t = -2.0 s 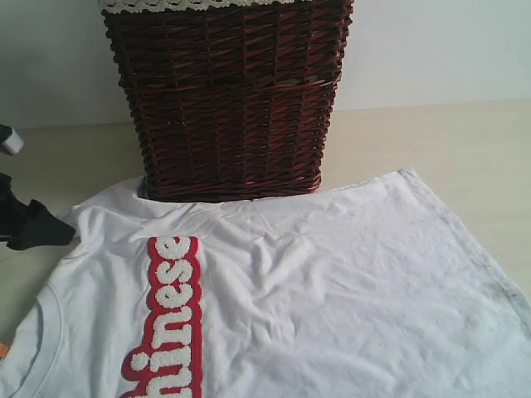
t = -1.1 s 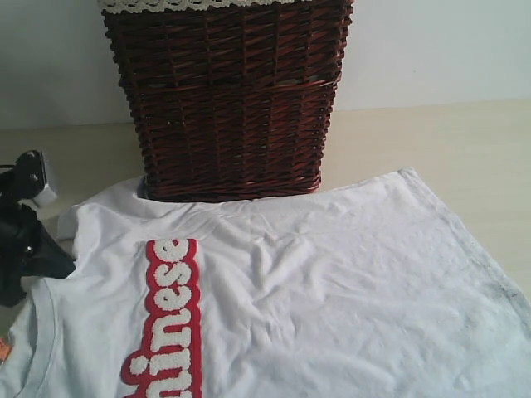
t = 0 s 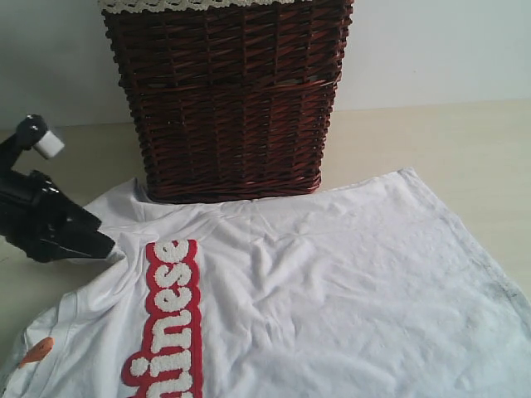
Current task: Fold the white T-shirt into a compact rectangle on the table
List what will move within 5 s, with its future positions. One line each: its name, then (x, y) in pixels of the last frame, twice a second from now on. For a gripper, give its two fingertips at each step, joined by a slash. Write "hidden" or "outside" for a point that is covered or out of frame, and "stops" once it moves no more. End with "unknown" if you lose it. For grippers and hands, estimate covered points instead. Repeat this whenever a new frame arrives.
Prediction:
white T-shirt with red lettering: (280, 298) (280, 298) (280, 298) (280, 298) (280, 298) (264, 298) (252, 297) (252, 298) (252, 301) stops
robot's left gripper: (100, 228)/(113, 250) (41, 272)/(62, 269) (74, 266)/(96, 247) (91, 245)/(94, 243) (79, 233)/(82, 233) (42, 178)/(45, 180) (22, 165)/(49, 186) (92, 263)/(101, 281) outside (81, 300)/(81, 300) (62, 234)/(62, 235)

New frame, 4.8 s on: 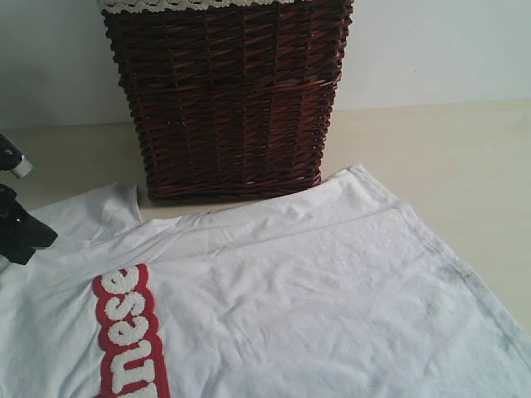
robot's left gripper: (55, 239)/(56, 239) (69, 213)/(70, 214) (35, 137)/(51, 143) outside outside outside outside stops
robot's right gripper: outside outside outside outside outside outside outside outside outside outside (521, 261)/(520, 261)

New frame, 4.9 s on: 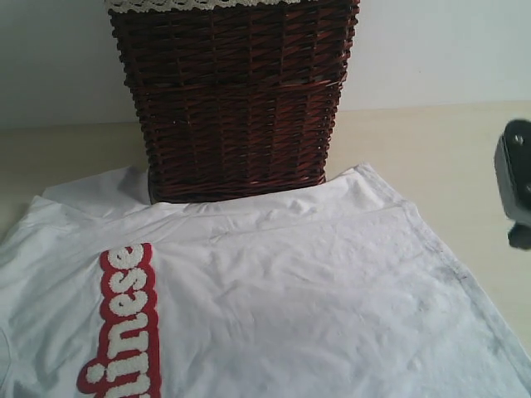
robot's right gripper: (521, 245)/(521, 244) (483, 224)/(483, 222) outside/(525, 294) (503, 321)/(468, 244) (489, 298)/(440, 235) (481, 306)/(433, 246) (469, 293)/(442, 259) (458, 282)/(455, 277) (462, 287)/(458, 283) (465, 293)/(462, 289) (465, 294)/(463, 290)

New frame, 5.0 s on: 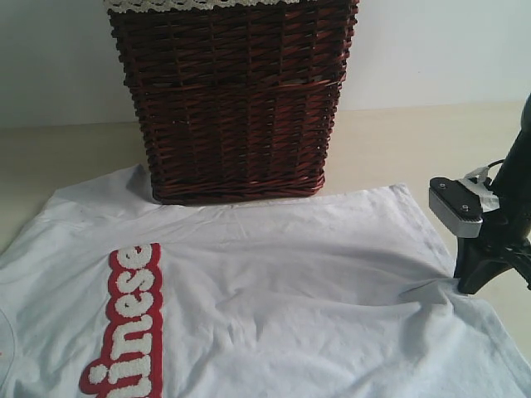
white T-shirt with red lettering: (251, 300) (251, 297) (236, 158) (245, 120) (286, 328) (195, 236) (219, 249) (256, 306) (256, 328) (225, 312) (216, 309)
robot's right gripper: (465, 294)/(463, 290) (477, 254)/(475, 249) outside outside outside outside outside outside (517, 244)/(519, 237) (506, 208)/(527, 164) (496, 174)/(527, 132)

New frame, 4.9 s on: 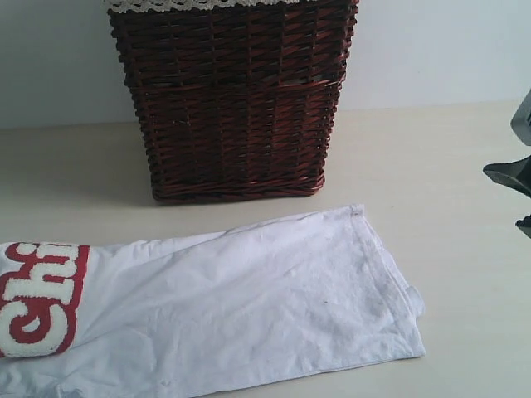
white T-shirt with red lettering: (216, 308) (216, 309) (216, 309) (216, 309) (216, 309) (216, 309) (216, 309) (216, 309) (216, 309) (216, 307) (235, 296)
robot's right gripper: (495, 175)/(527, 133) (483, 186)/(512, 143) (451, 201)/(453, 197) outside outside outside outside outside (411, 230)/(411, 230) (374, 288)/(374, 288) (430, 257)/(430, 257)

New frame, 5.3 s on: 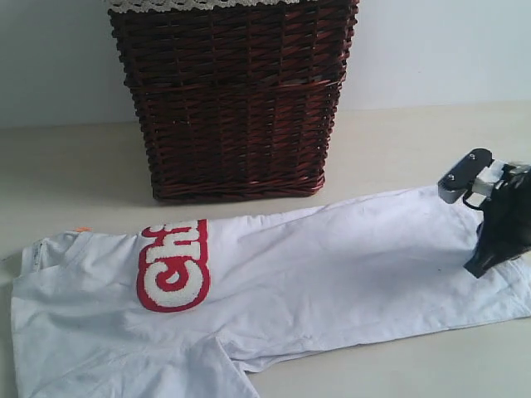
robot's left gripper: outside outside outside outside outside outside outside outside outside (9, 319)/(11, 320) (69, 371)/(72, 390)
robot's right gripper: (482, 258)/(483, 257) (486, 162)/(486, 162) outside outside outside outside outside stops

